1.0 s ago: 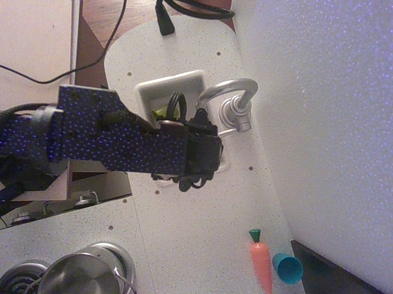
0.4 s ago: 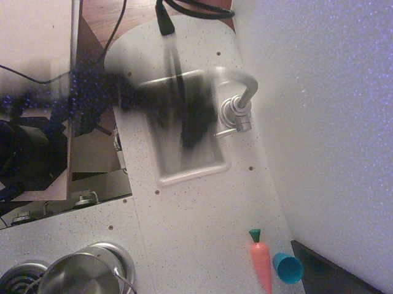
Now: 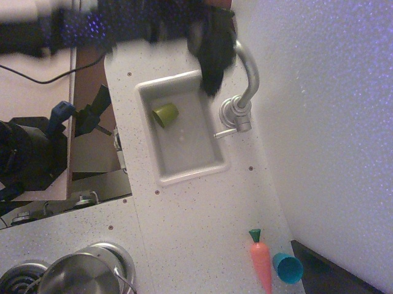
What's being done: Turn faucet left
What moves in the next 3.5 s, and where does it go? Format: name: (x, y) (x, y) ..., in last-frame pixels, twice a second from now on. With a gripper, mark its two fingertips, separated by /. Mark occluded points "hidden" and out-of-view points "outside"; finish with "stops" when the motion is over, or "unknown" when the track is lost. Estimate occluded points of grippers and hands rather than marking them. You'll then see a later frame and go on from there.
black robot gripper: (199, 51)/(204, 53) (186, 52)/(191, 54) (179, 91)/(184, 93) (195, 134)/(202, 134) (196, 131)/(203, 132) stops

